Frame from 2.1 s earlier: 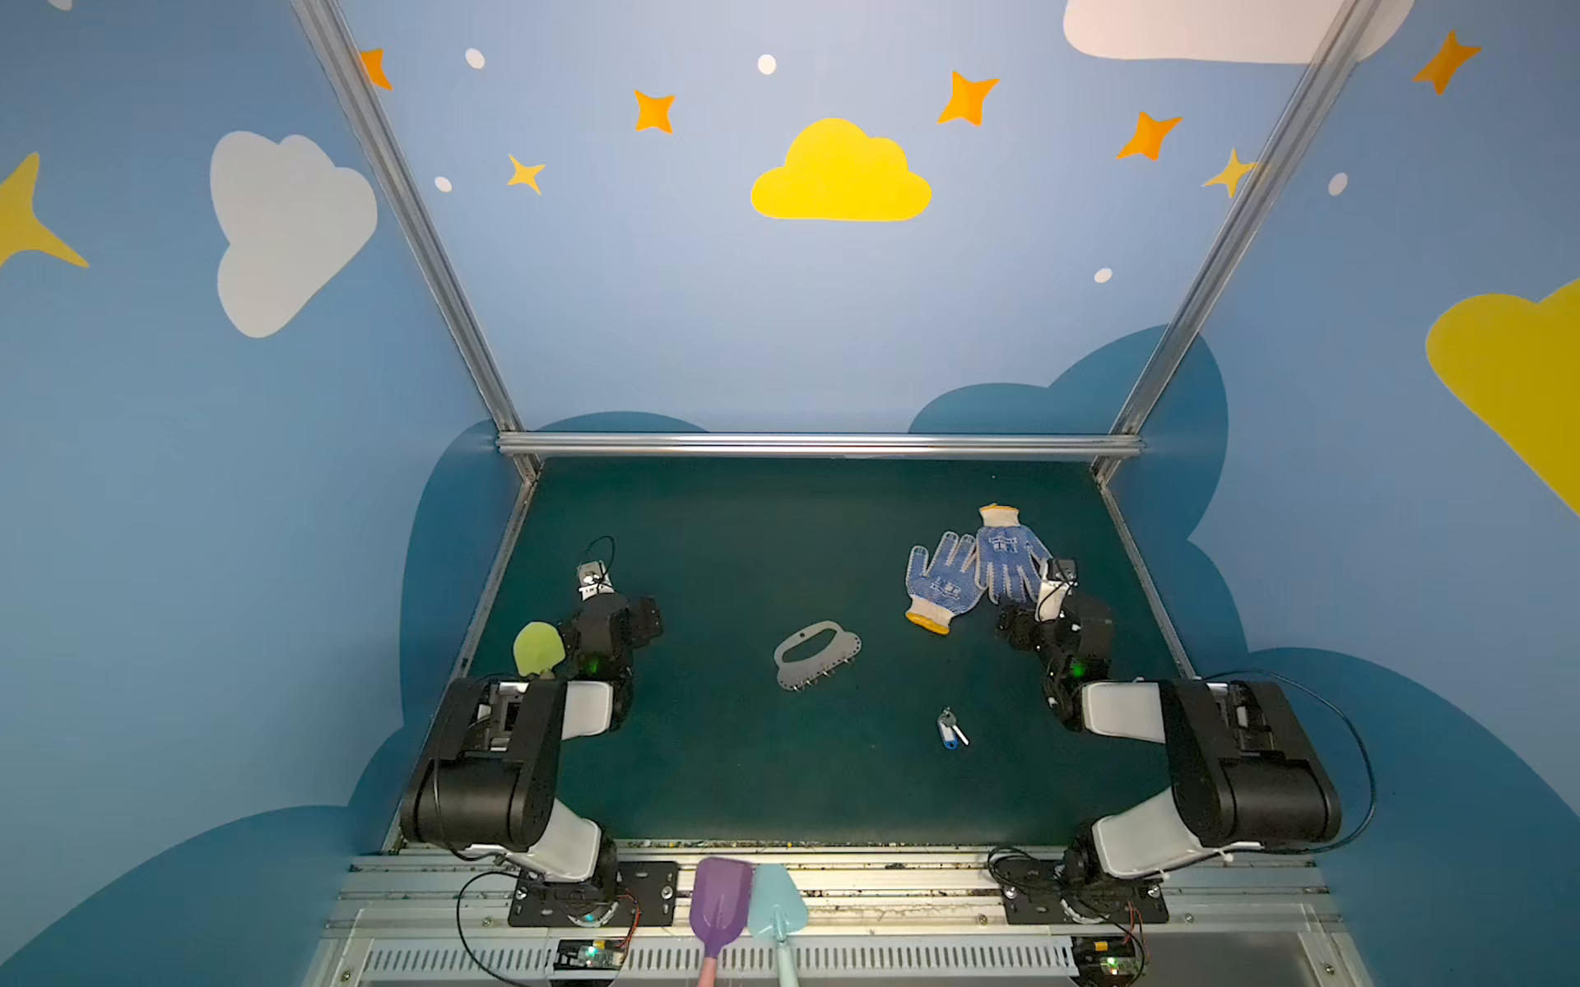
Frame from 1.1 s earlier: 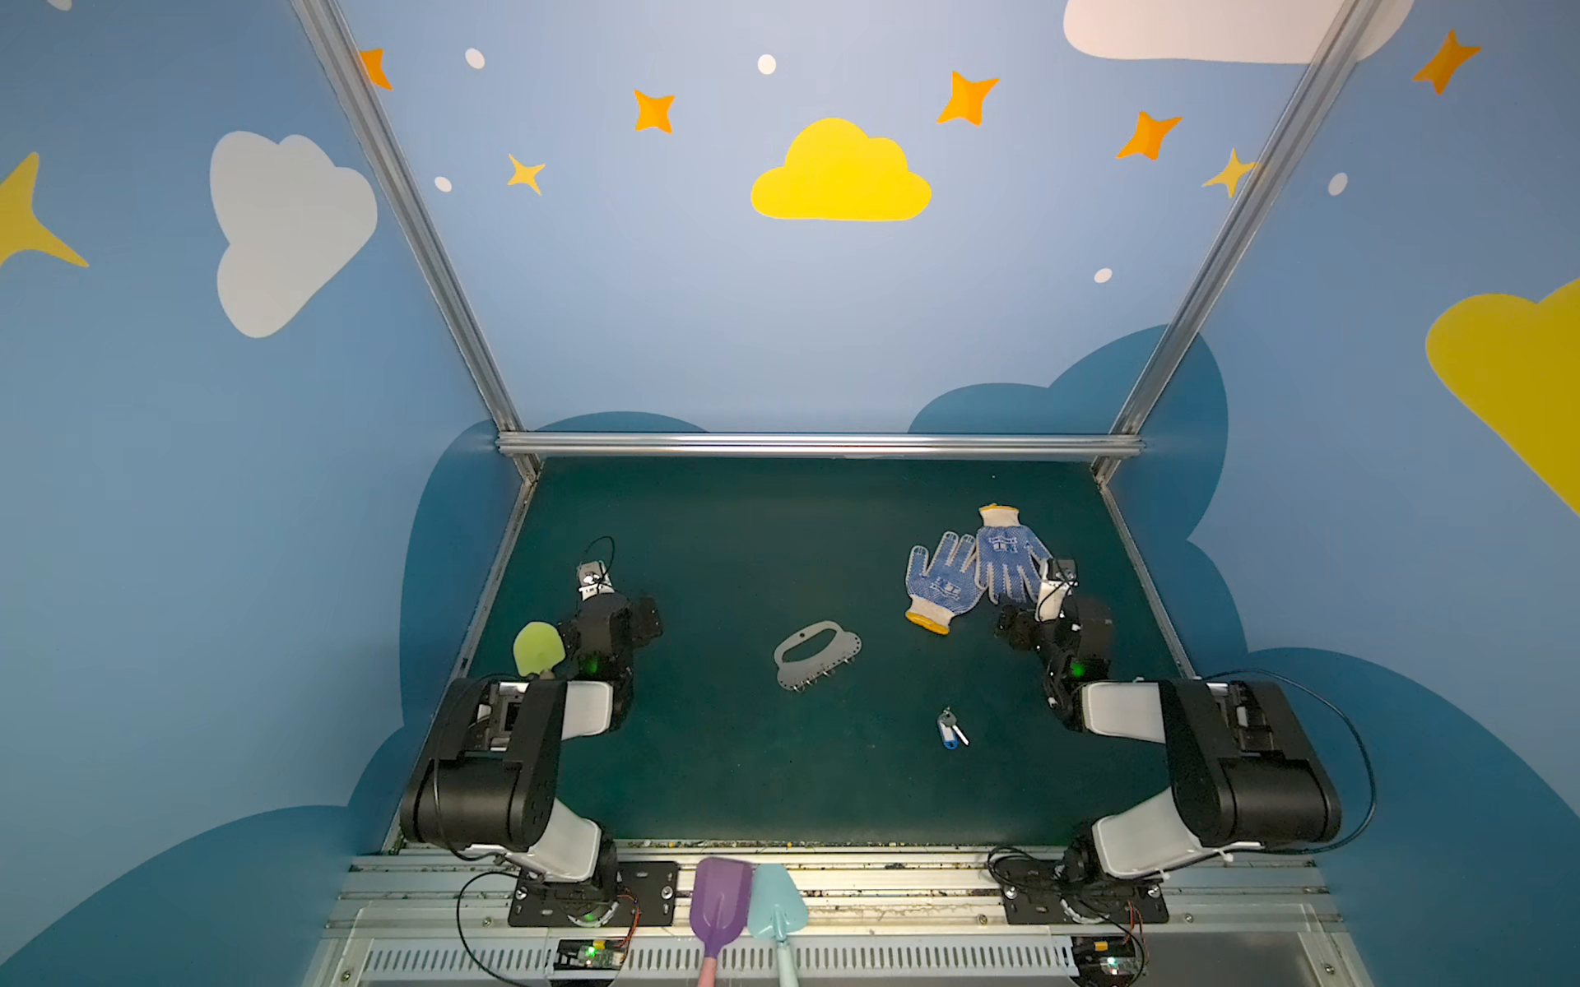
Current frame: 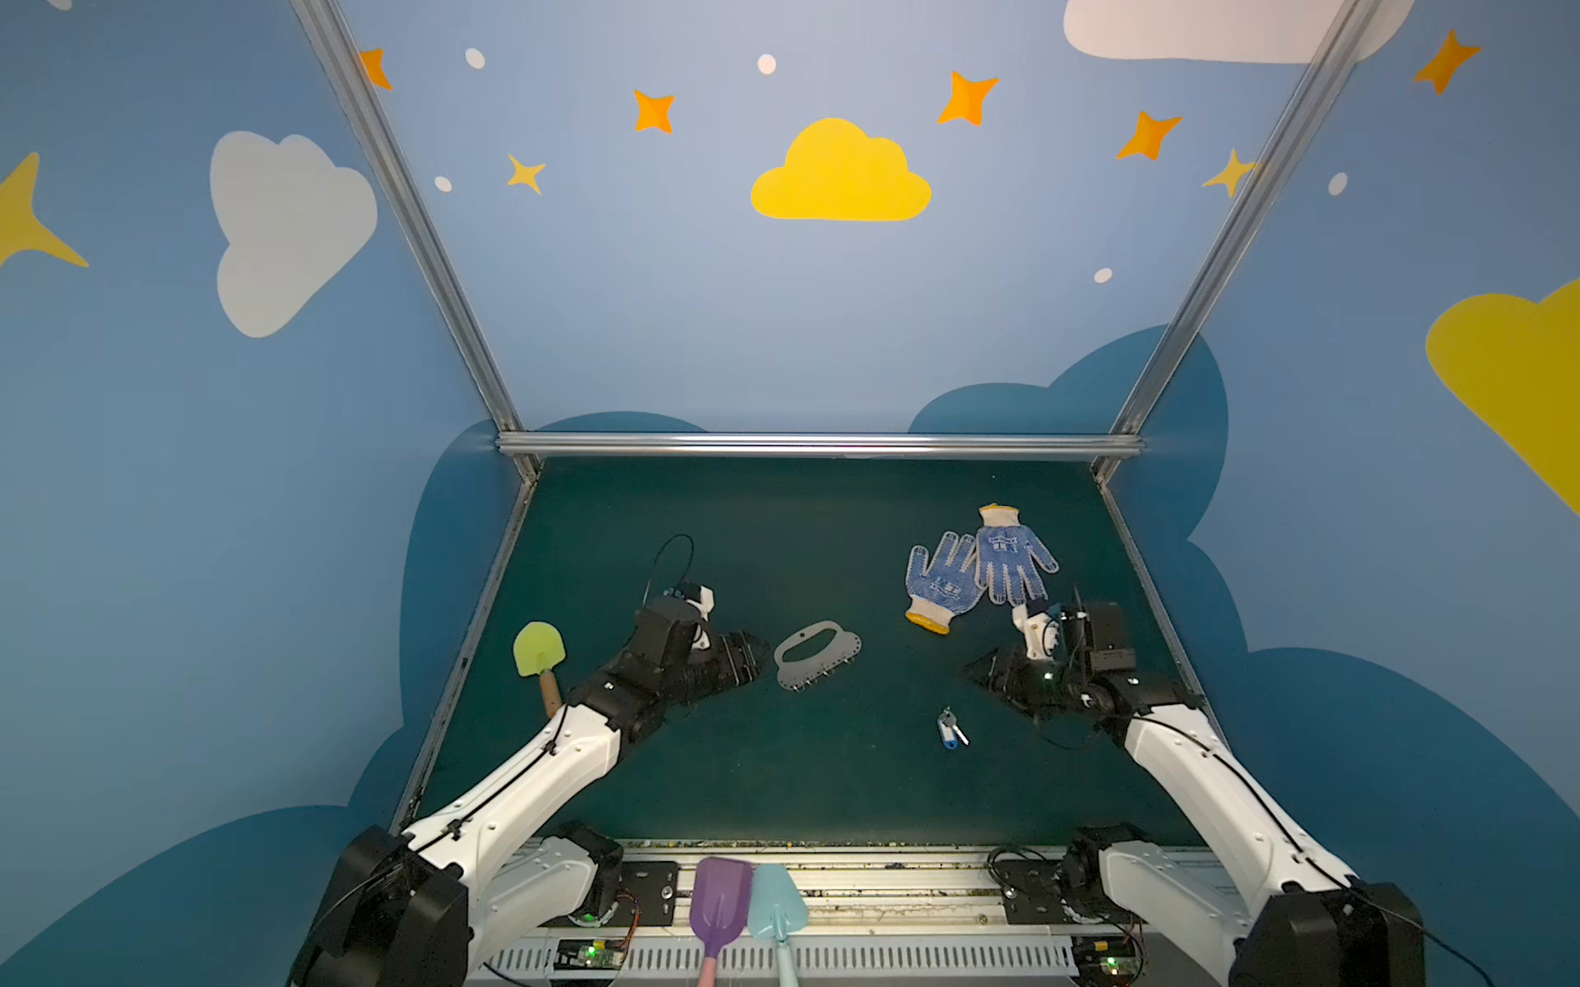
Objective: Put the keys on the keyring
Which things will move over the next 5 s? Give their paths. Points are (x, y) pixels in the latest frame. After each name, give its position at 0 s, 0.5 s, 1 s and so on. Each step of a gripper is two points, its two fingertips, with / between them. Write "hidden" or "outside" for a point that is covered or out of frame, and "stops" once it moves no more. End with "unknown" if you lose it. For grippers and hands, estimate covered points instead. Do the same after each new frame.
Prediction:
keyring with keys and blue tag: (951, 730) (951, 730) (951, 730) (934, 694) (894, 635) (872, 628) (872, 642) stops
left gripper: (753, 649)/(755, 669) (776, 656)/(776, 673) (776, 654)/(776, 672) (778, 634)/(777, 648) (801, 599)/(800, 607) (838, 597)/(838, 604) (858, 614)/(858, 622) (879, 632)/(879, 639) (878, 634)/(878, 641) stops
right gripper: (970, 661)/(968, 679) (952, 691)/(947, 711) (946, 699)/(945, 715) (930, 676)/(932, 683) (899, 622)/(899, 629) (881, 612)/(881, 619) (881, 624)/(881, 632) stops

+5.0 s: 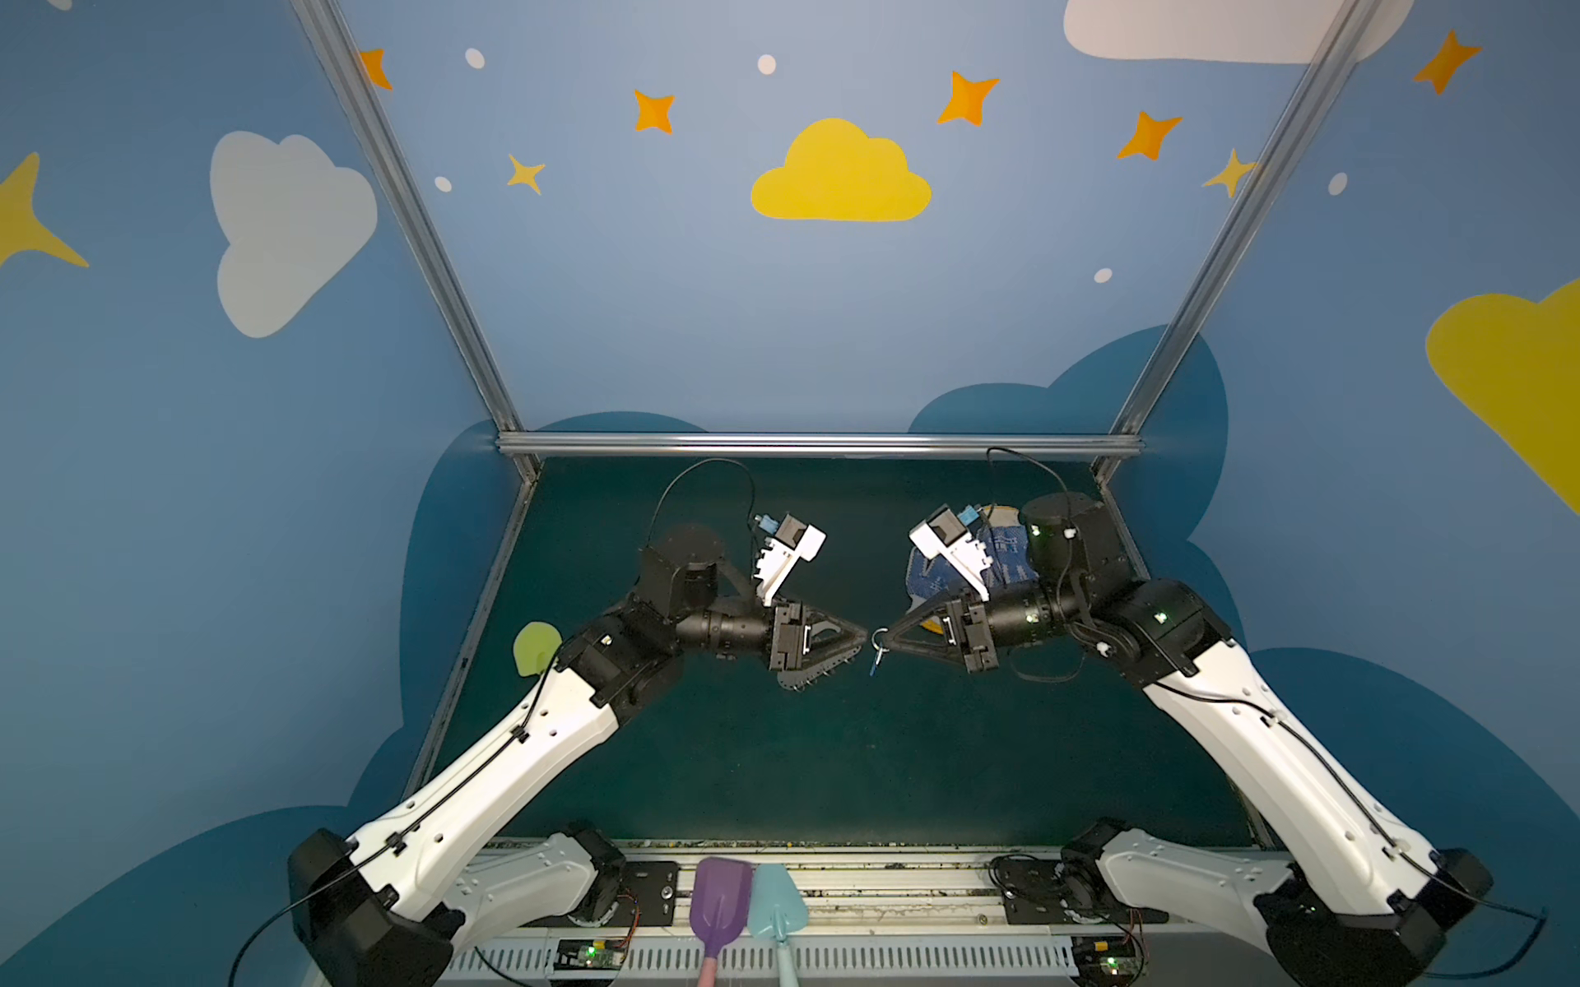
right gripper: (881, 637)/(881, 644) (880, 645)/(880, 652) (889, 656)/(889, 664) (878, 650)/(878, 658) (868, 643)/(868, 652) (861, 638)/(862, 648) (858, 632)/(864, 646) (861, 630)/(867, 645) (873, 631)/(873, 642) (884, 632)/(879, 639) (892, 604)/(898, 623)

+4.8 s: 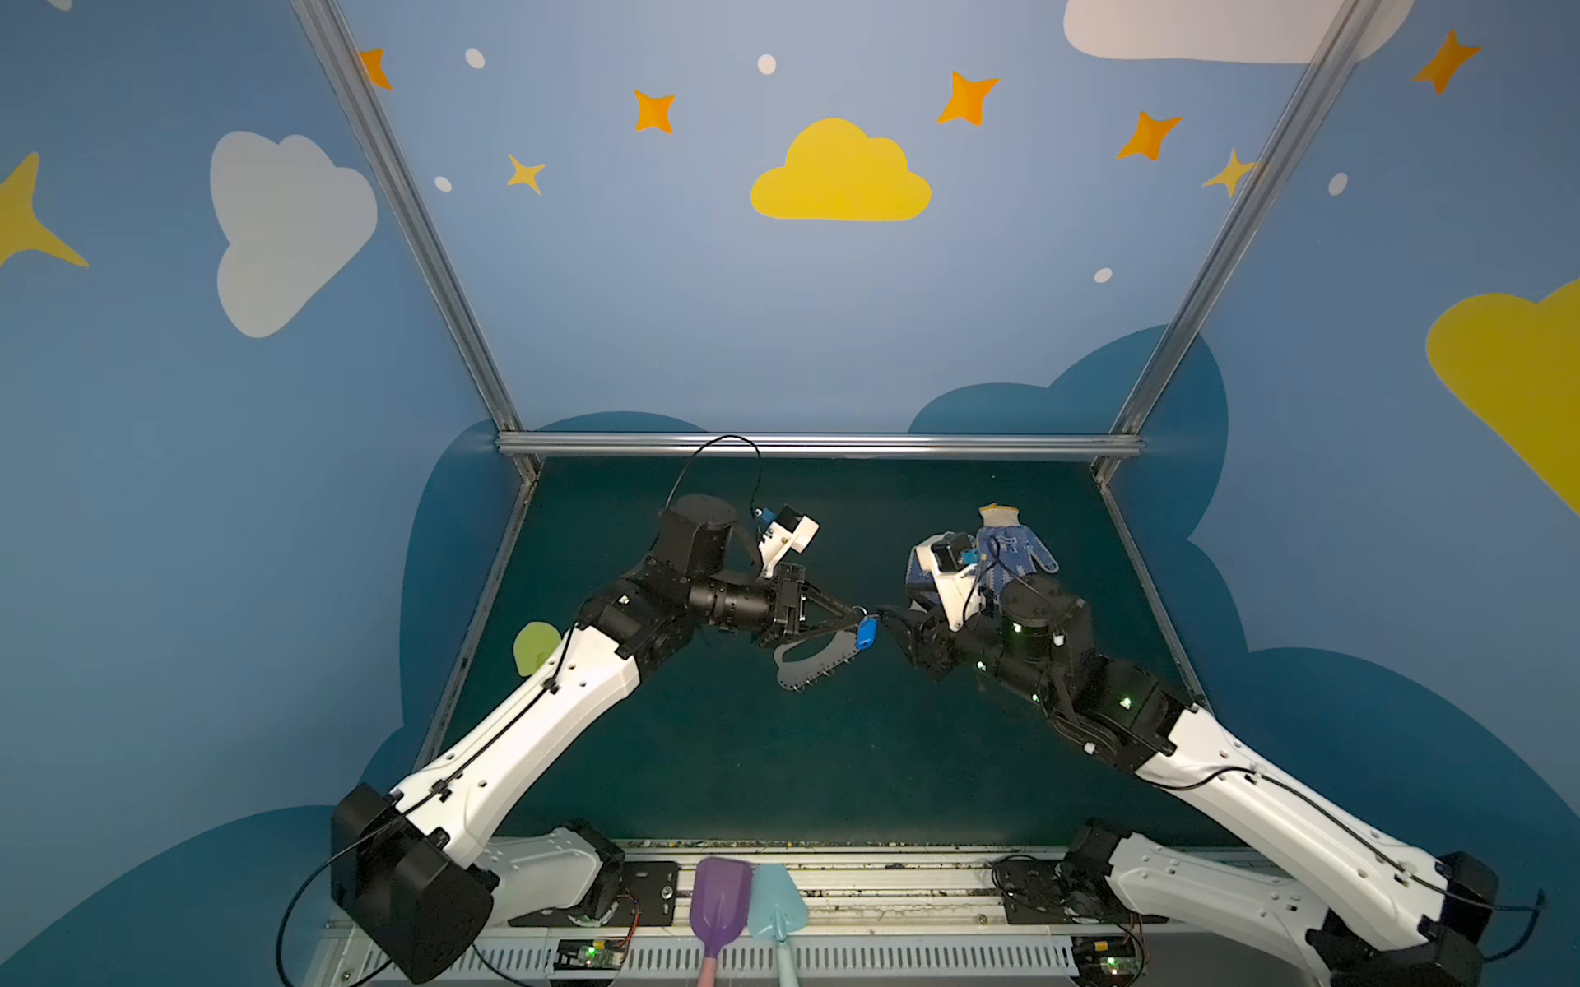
keyring with keys and blue tag: (866, 627) (858, 633) (865, 646) (871, 653) (866, 638) (864, 624) (856, 610) (885, 627) (906, 672) (896, 686) (894, 683)
left gripper: (864, 612)/(862, 619) (858, 618)/(855, 626) (863, 631)/(860, 639) (866, 638)/(864, 645) (857, 621)/(856, 629) (842, 611)/(842, 618) (843, 598)/(843, 607) (835, 613)/(833, 632) (865, 643)/(864, 663) (881, 651)/(879, 661) (886, 659)/(884, 666)
right gripper: (881, 609)/(889, 629) (908, 595)/(911, 615) (882, 612)/(882, 628) (868, 625)/(870, 638) (868, 615)/(869, 623) (871, 598)/(871, 606) (862, 586)/(862, 594) (884, 606)/(884, 614) (904, 649)/(904, 656) (894, 661)/(896, 669) (894, 659)/(896, 666)

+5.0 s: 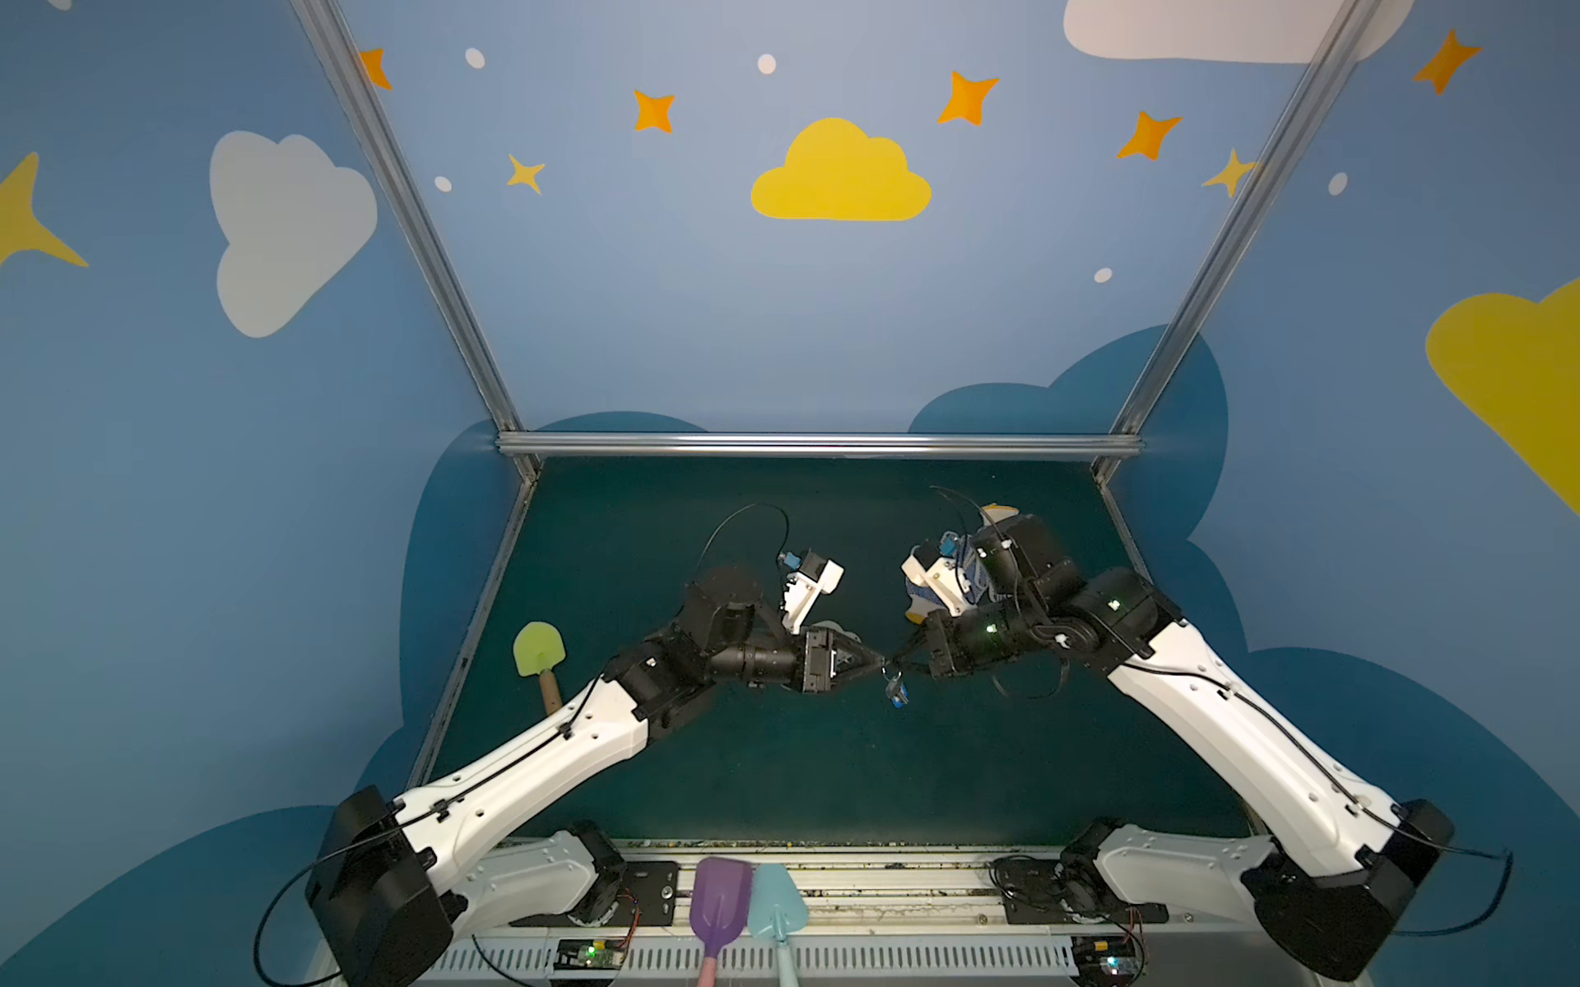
keyring with keys and blue tag: (894, 683) (886, 676) (882, 676) (880, 670) (883, 664) (881, 658) (889, 664) (881, 684) (875, 673) (864, 651) (864, 646)
left gripper: (886, 659)/(884, 666) (889, 666)/(886, 674) (883, 664)/(880, 672) (881, 662)/(879, 669) (880, 651)/(879, 658) (882, 646)/(882, 654) (852, 639)/(852, 649) (870, 680)/(868, 692) (860, 673)/(856, 687) (855, 653)/(856, 666) (862, 647)/(865, 661)

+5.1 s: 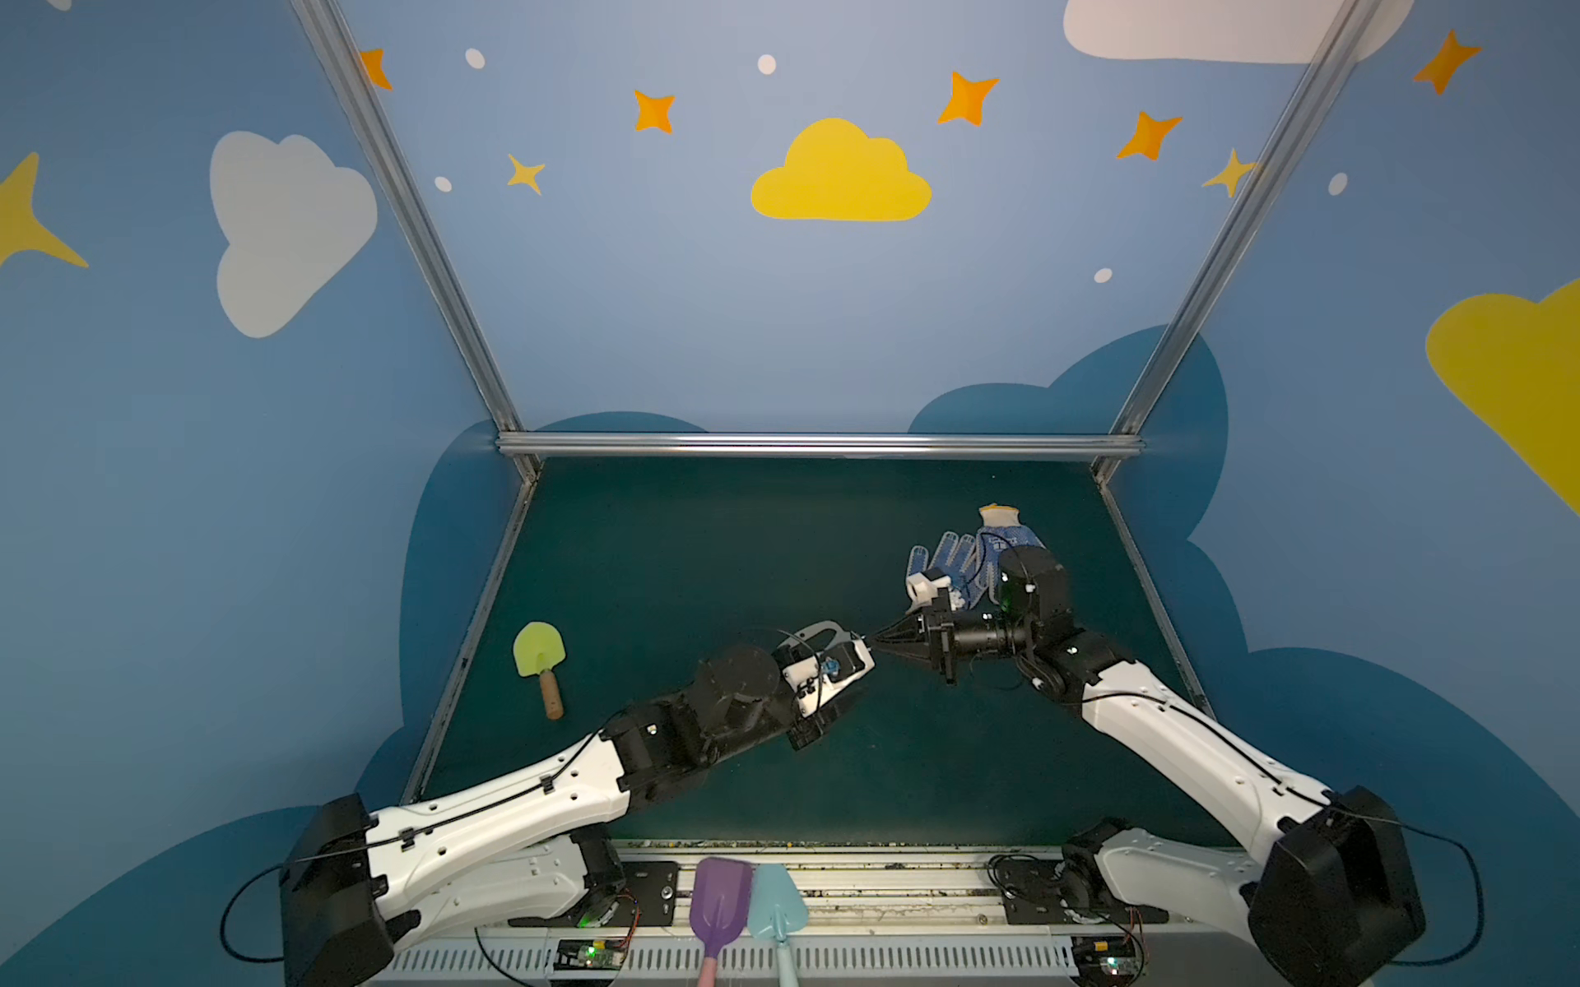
keyring with keys and blue tag: (864, 646) (867, 648) (871, 650) (874, 651) hidden (859, 660) (867, 679) stops
right gripper: (872, 639)/(872, 646) (873, 639)/(874, 647) (875, 639)/(876, 648) (876, 639)/(879, 649) (904, 622)/(903, 640) (911, 642)/(908, 660) (884, 652)/(882, 675) (874, 660)/(874, 679) stops

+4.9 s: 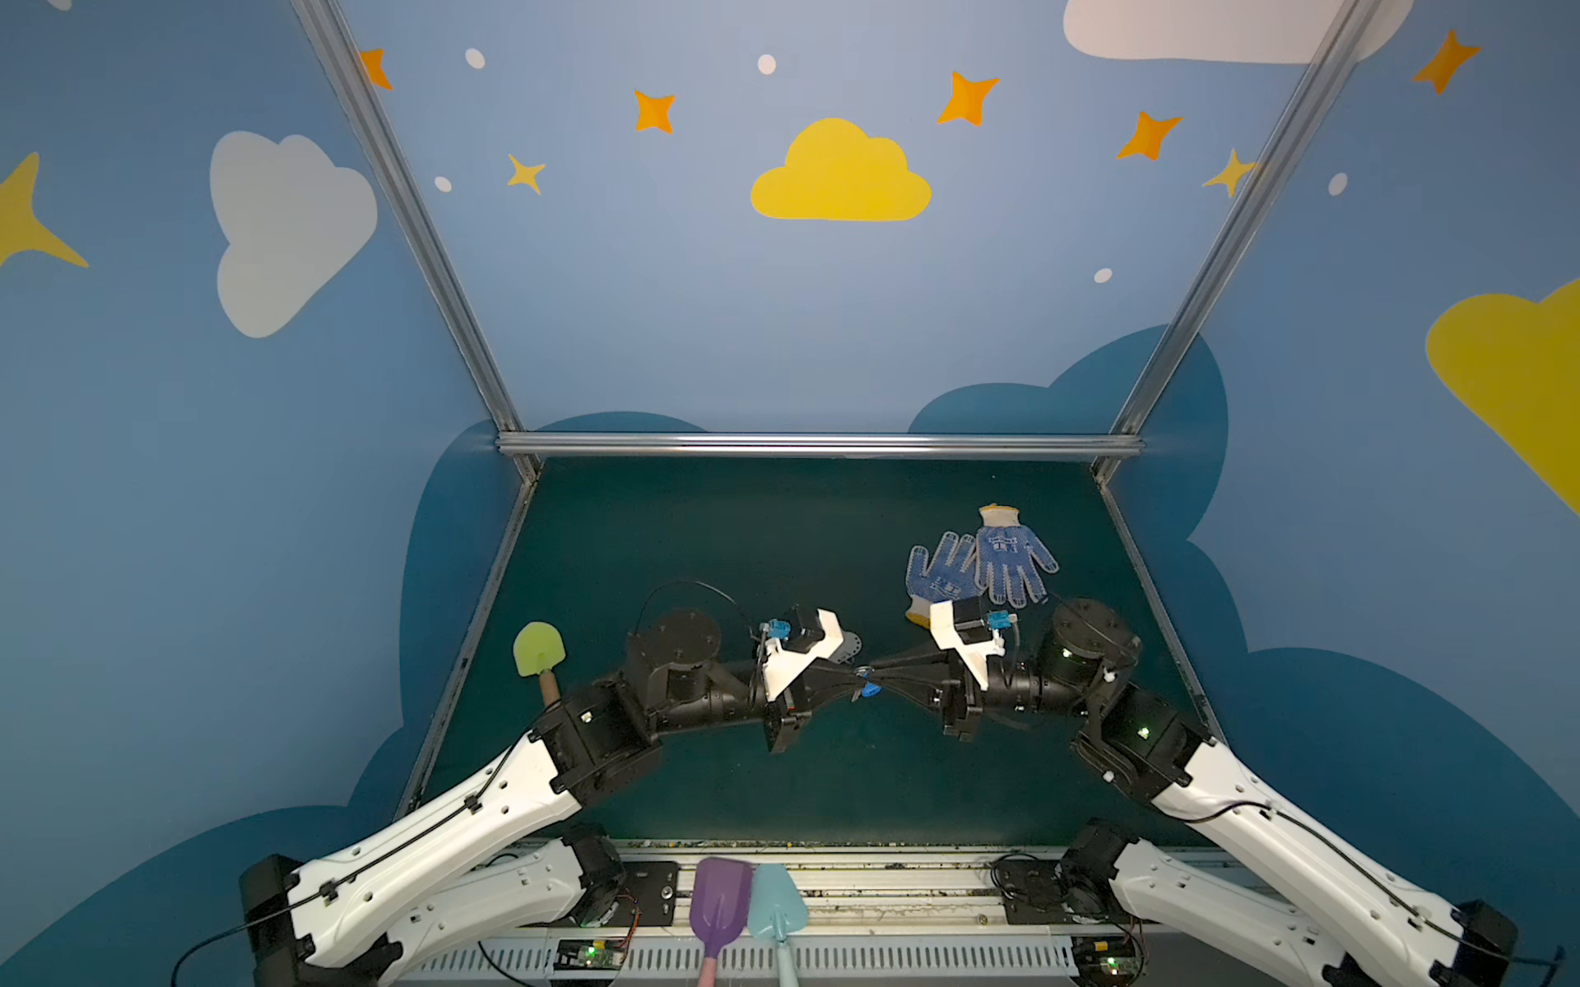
left gripper: (864, 674)/(864, 681) (861, 658)/(869, 686) (836, 632)/(856, 668) (818, 622)/(841, 648) (858, 661)/(863, 678) (879, 683)/(875, 695) (875, 683)/(872, 692) (870, 676)/(867, 683) (871, 672)/(868, 679) (828, 634)/(835, 655) (786, 621)/(792, 652)

